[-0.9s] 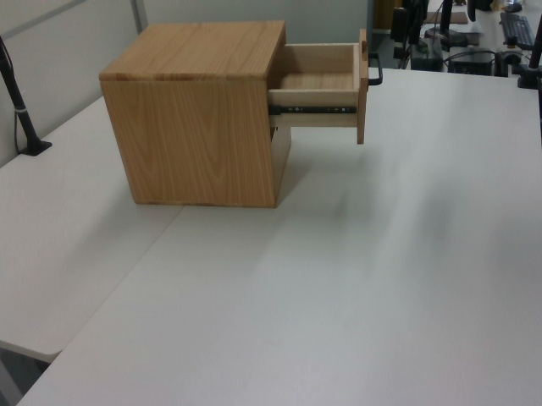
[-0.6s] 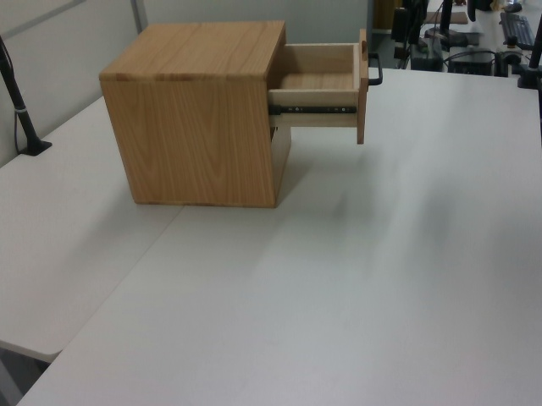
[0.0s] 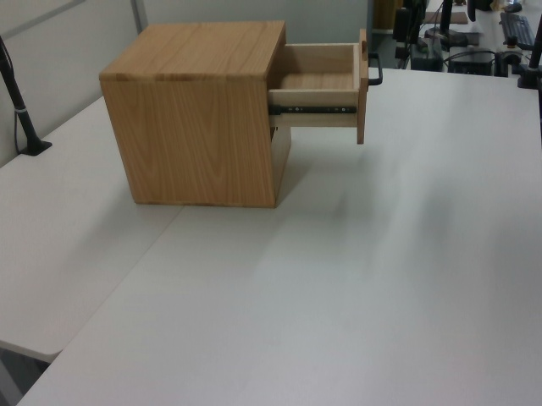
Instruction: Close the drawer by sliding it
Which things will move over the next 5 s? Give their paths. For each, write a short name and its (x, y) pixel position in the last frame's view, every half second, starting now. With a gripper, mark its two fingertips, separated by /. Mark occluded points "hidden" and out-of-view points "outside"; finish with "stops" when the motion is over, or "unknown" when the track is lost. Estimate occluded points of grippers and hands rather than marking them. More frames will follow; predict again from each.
wooden drawer with black handle: (306, 85) (306, 85) (306, 85) (300, 85) (276, 85) (244, 85) (220, 85) stops
gripper: (412, 44)/(401, 58) (411, 45)/(412, 57) (399, 70)/(397, 74) (383, 72)/(381, 75) (361, 71)/(358, 74) (326, 63)/(323, 65) (303, 63)/(300, 65) (304, 58)/(301, 60) (360, 45)/(356, 48) (400, 40)/(386, 51) (415, 39)/(397, 53)

